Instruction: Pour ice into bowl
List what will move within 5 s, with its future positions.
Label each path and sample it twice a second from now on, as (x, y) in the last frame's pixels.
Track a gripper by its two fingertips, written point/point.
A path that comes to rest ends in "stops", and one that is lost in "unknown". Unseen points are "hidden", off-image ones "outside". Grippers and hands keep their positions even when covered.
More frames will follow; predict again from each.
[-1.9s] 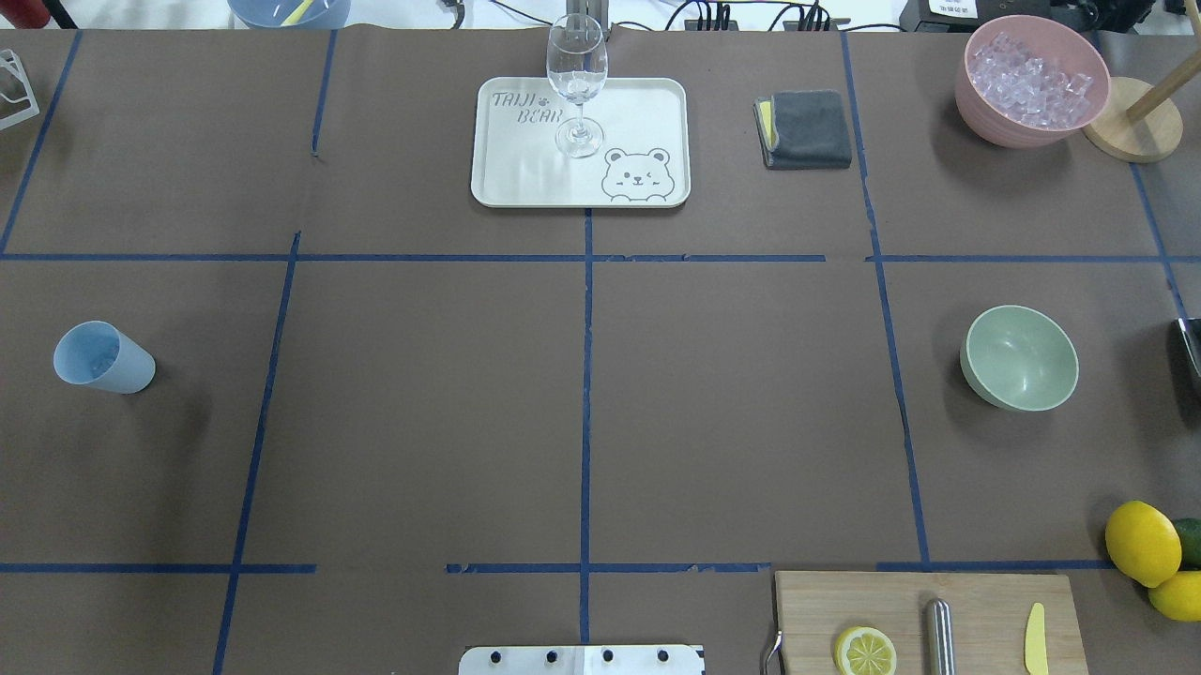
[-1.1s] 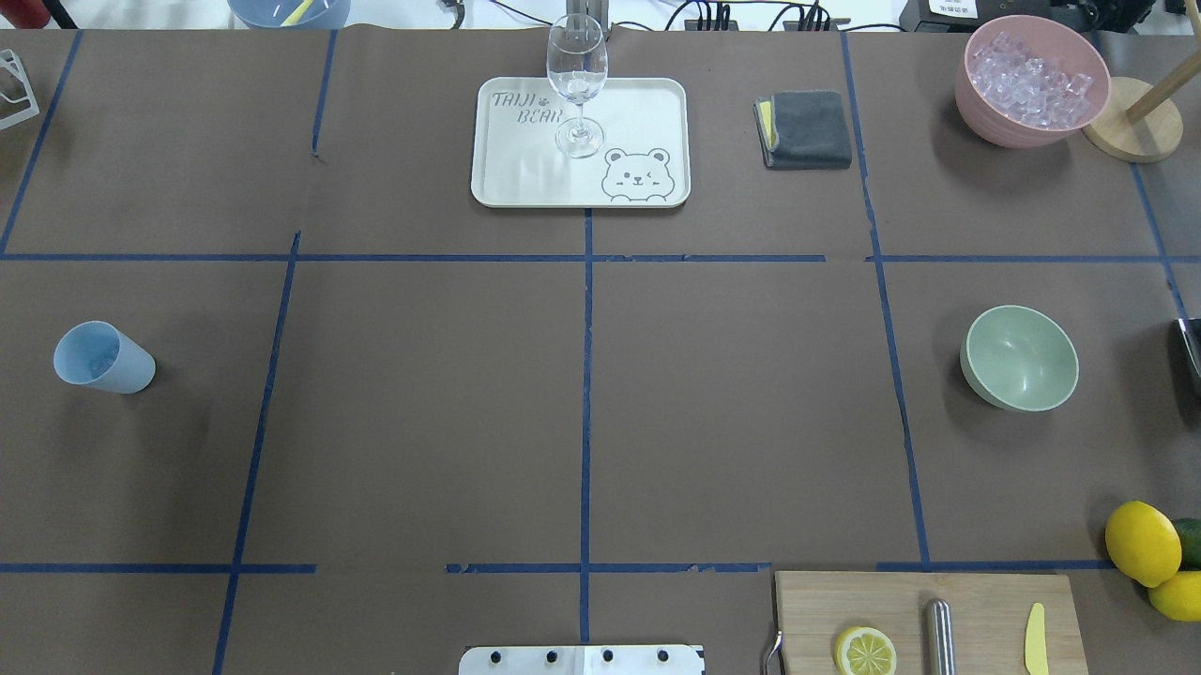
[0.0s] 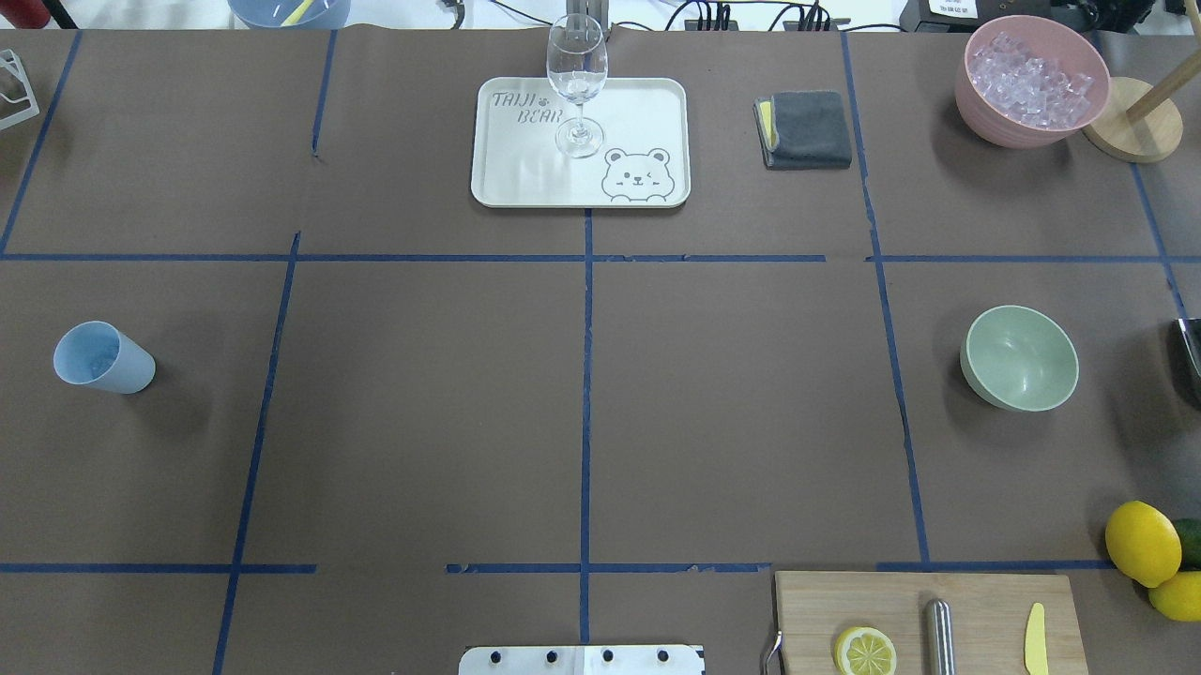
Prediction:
green bowl: (1019, 358) (1019, 358) (1019, 358) (1014, 359) (1009, 360) (970, 338) (860, 287) (664, 297) (496, 316) (431, 332) (388, 349)
robot's left gripper: outside outside outside/(0, 218) outside/(4, 223) outside/(8, 226) outside/(35, 284) outside/(31, 347) (11, 381)/(85, 380) (33, 390)/(107, 386) (38, 371)/(113, 367) (50, 383)/(124, 380)
robot's right gripper: outside (1082, 287)/(1143, 291) (1017, 337)/(1076, 342) (1034, 360)/(1080, 365) (1043, 366)/(1047, 366) (1009, 354)/(1012, 354) (895, 305)/(898, 306) (711, 314)/(715, 316) (557, 340)/(561, 342) (484, 351)/(488, 352) (445, 368)/(449, 369)

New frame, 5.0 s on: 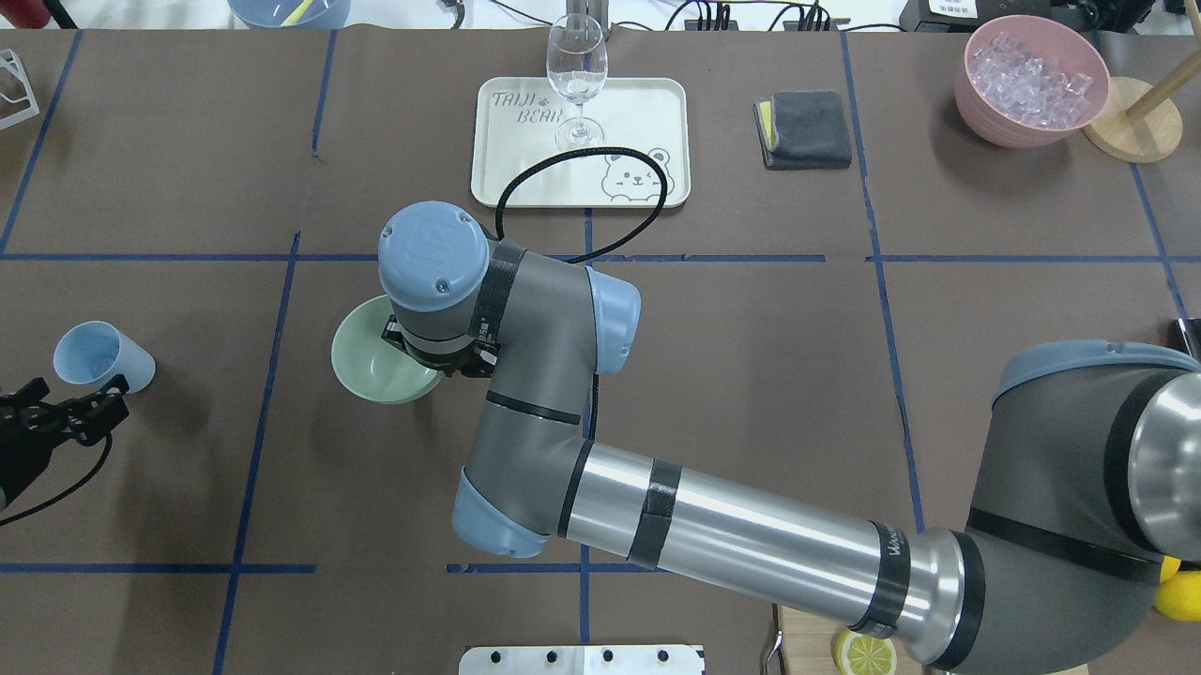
green bowl: (388, 349) (378, 362) (383, 374) stops
light blue cup: (103, 358) (103, 358) (103, 358) (103, 358) (103, 358) (103, 358) (106, 354) (110, 327) (125, 298) (149, 281) (174, 265)
pile of ice cubes: (103, 362) (103, 362) (103, 362) (103, 362) (103, 362) (103, 362) (106, 358) (110, 332) (126, 304) (152, 288) (177, 272)
robot's left gripper: (49, 383)/(123, 380) (60, 390)/(134, 388) (76, 385)/(148, 382) (74, 377)/(147, 375) (87, 378)/(157, 375) (79, 369)/(150, 366) (87, 360)/(151, 357) (96, 331)/(147, 329) (116, 295)/(170, 296) (154, 273)/(212, 282) (153, 252)/(214, 271)
robot's right gripper: (446, 367)/(449, 369) (435, 379)/(438, 380) (411, 373)/(442, 383) (377, 357)/(449, 382) (412, 332)/(487, 351) (476, 315)/(550, 330) (530, 316)/(604, 330) (565, 318)/(640, 331) (602, 325)/(678, 337) (659, 339)/(737, 349) (679, 341)/(757, 350)

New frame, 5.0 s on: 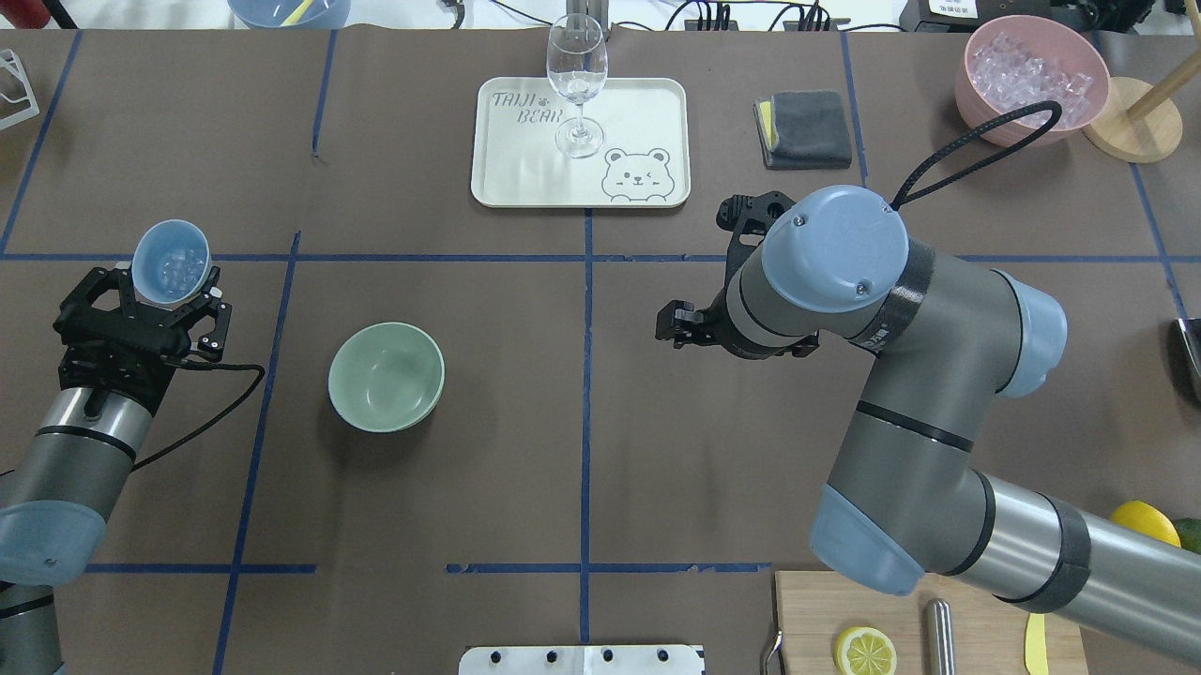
light blue cup: (173, 264) (208, 274) (268, 298) (268, 296) stops
pile of ice cubes: (176, 272) (206, 279) (267, 298) (267, 299) (268, 300) hidden (347, 341) (386, 371) (398, 386) stops
single ice cube: hidden hidden hidden hidden hidden hidden hidden (321, 467) (306, 509) (300, 525) (300, 525)
robot's left gripper: (153, 252)/(214, 271) (179, 256)/(236, 281) (236, 279)/(283, 307) (246, 271)/(283, 303) (246, 264)/(274, 297) (254, 267)/(269, 299) (258, 267)/(263, 297) (259, 263)/(258, 293) (259, 262)/(257, 291) (259, 262)/(257, 292) (261, 255)/(266, 288)
robot's right gripper: (679, 341)/(757, 350) (679, 341)/(757, 350) (680, 339)/(758, 349) (687, 339)/(765, 349) (709, 341)/(785, 351) stops

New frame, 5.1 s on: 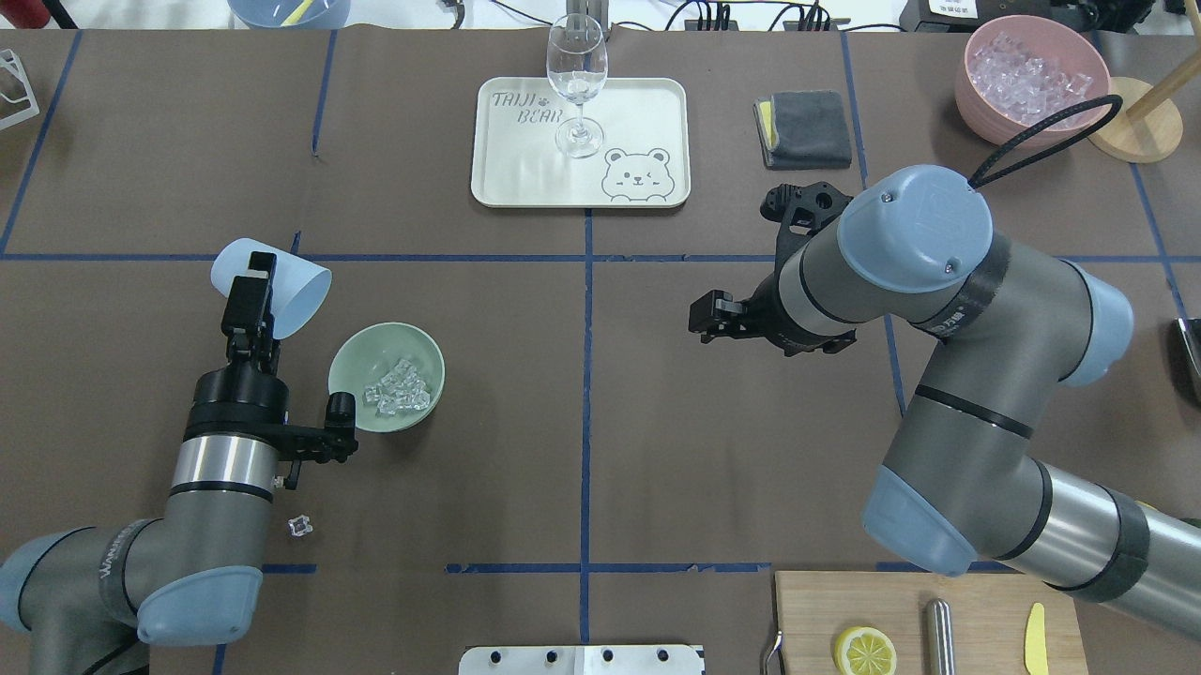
green bowl: (385, 377) (385, 377) (385, 377) (385, 377) (385, 377) (385, 377) (385, 377) (385, 377) (385, 377) (381, 374) (358, 354)
light blue cup: (274, 287) (267, 293) (260, 299) (254, 305) (171, 299) (97, 294) (49, 295) (44, 307) (41, 320) stops
pile of ice cubes: (398, 388) (398, 388) (398, 388) (398, 388) (398, 388) (398, 388) (398, 388) (398, 388) (398, 388) (394, 386) (369, 369)
robot's left gripper: (265, 256)/(270, 290) (288, 276)/(295, 317) (264, 294)/(293, 336) (224, 289)/(275, 322) (148, 289)/(207, 312) (74, 283)/(133, 301) (41, 287)/(98, 303) (34, 304)/(87, 316) (33, 318)/(85, 330) (39, 324)/(90, 337) (42, 326)/(92, 338)
robot's right gripper: (706, 336)/(782, 348) (703, 336)/(780, 348) (686, 337)/(762, 351) (648, 361)/(725, 377) (601, 380)/(678, 396) (494, 375)/(568, 394) (410, 356)/(484, 376) (403, 358)/(473, 376) (408, 371)/(472, 388) (433, 387)/(448, 391) (413, 366)/(417, 366)

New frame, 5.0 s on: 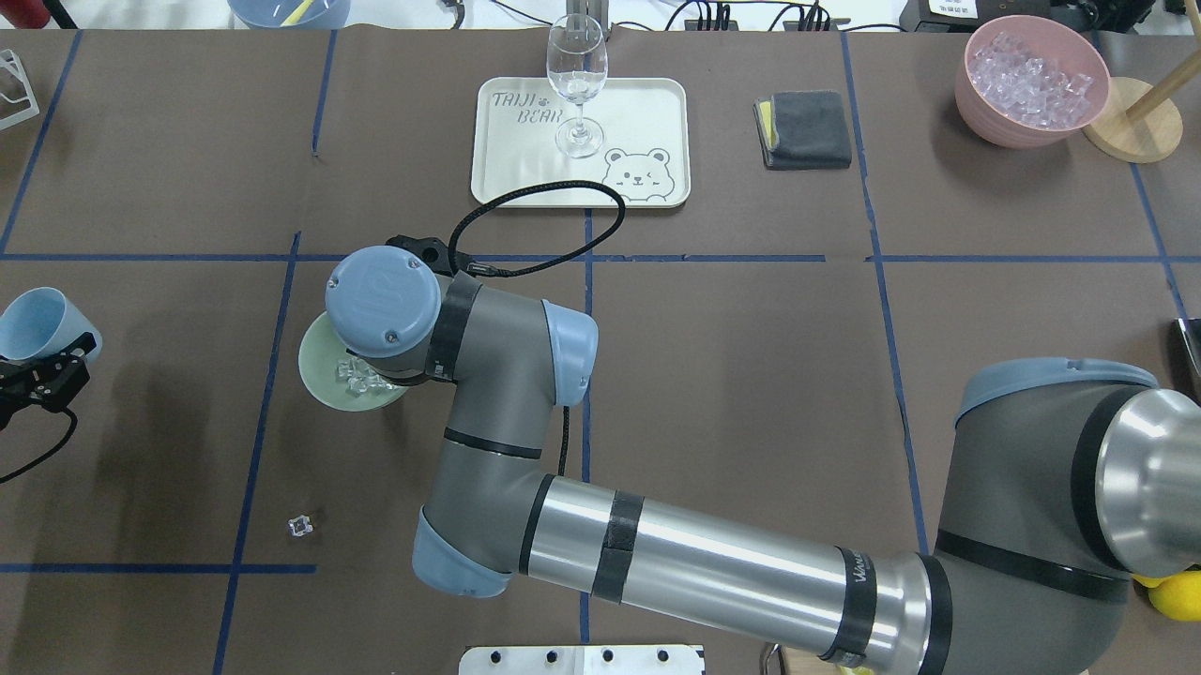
green bowl: (358, 356) (340, 297) (420, 262) (564, 261) (656, 254) (712, 259) (769, 274) (851, 298) (966, 332) (1047, 360) (1062, 360)
light blue cup: (47, 326) (55, 330) (68, 333) (75, 344) stops
pile of ice cubes: (370, 371) (353, 317) (431, 285) (568, 280) (657, 273) (709, 279) (764, 293) (842, 316) (949, 348) (1026, 372) (1042, 367)
robot's left gripper: (42, 326)/(92, 338) (51, 332)/(99, 339) (63, 334)/(111, 340) (57, 335)/(116, 344) (52, 334)/(120, 347) (52, 331)/(120, 349) (24, 312)/(96, 333) (21, 262)/(96, 289) (9, 194)/(87, 227) outside/(26, 196) outside/(3, 196)
robot's right gripper: (415, 367)/(418, 368) (402, 315)/(405, 317) (483, 284)/(487, 285) (621, 278)/(625, 279) (717, 269)/(721, 269) (769, 276)/(773, 277) (809, 281)/(812, 282) (898, 308)/(902, 308) (1025, 337)/(1028, 337) (1091, 359)/(1096, 359) (1117, 331)/(1155, 333)

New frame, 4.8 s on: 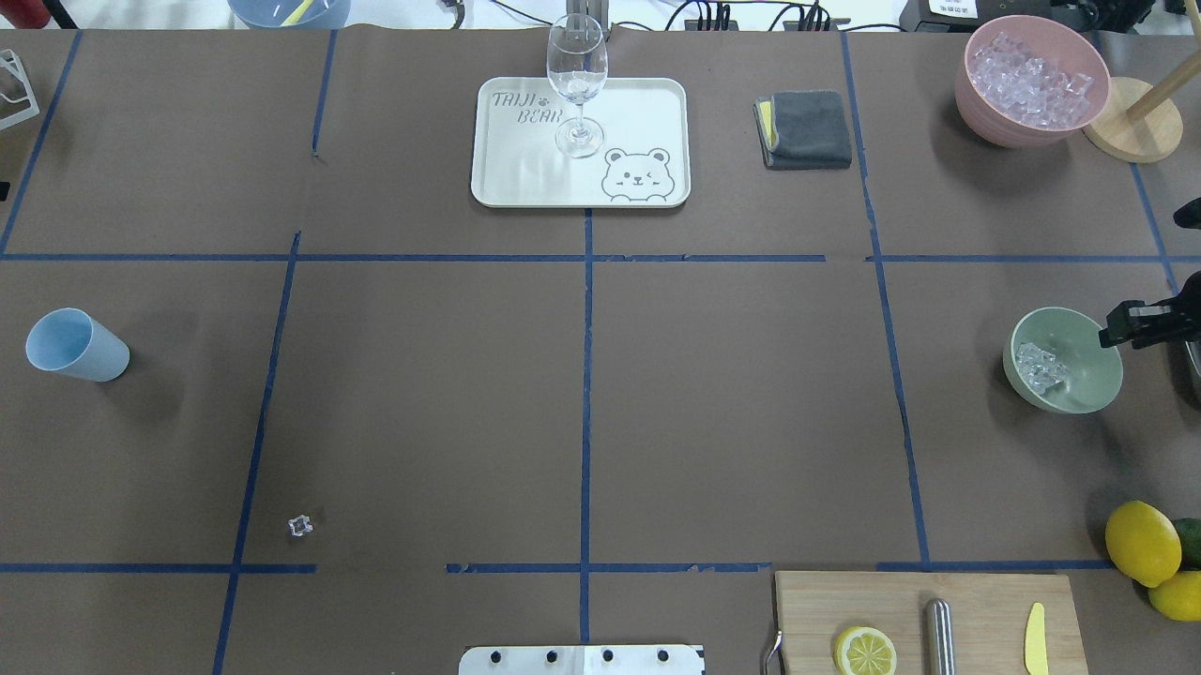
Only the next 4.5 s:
robot's left gripper: outside/(6, 193) outside outside outside outside stops
robot's right gripper: (1106, 342)/(1128, 342) (1182, 311)/outside outside outside outside outside outside outside outside outside

